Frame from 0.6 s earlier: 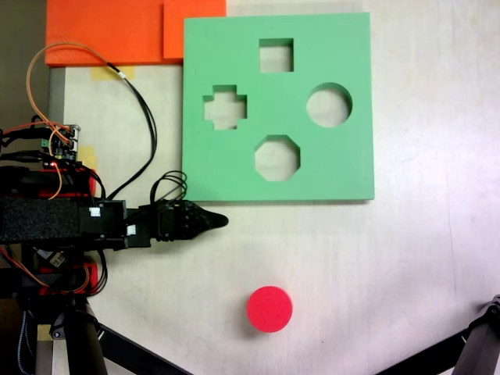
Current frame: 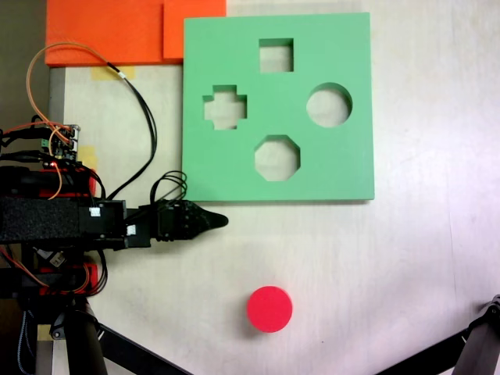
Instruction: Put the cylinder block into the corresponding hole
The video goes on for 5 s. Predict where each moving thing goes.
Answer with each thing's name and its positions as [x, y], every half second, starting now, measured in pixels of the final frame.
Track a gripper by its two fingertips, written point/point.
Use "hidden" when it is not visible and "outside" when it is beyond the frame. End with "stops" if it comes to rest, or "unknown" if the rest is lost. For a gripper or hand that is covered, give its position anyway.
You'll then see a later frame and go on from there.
red cylinder block: [270, 309] [270, 309] [270, 309] [270, 309] [270, 309] [269, 308] [266, 304] [264, 300] [289, 228] [314, 155] [332, 97]
black robot gripper: [227, 221]/[227, 221] [230, 224]/[223, 252] [233, 224]/[221, 276] [233, 231]/[213, 287] [246, 262]/[202, 322] [268, 279]/[218, 337] [278, 281]/[239, 334] [287, 282]/[260, 330] [303, 208]/[294, 257] [319, 134]/[328, 183] [330, 75]/[353, 123]

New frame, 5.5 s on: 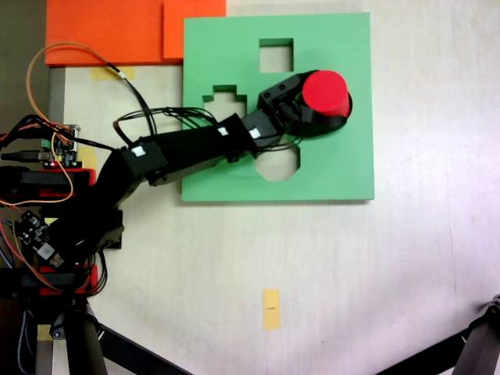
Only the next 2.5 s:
black robot gripper: [323, 73]/[346, 120] [312, 84]/[331, 144] [276, 135]/[291, 169] [243, 189]/[252, 198] [228, 226]/[228, 226] [227, 232]/[227, 232]

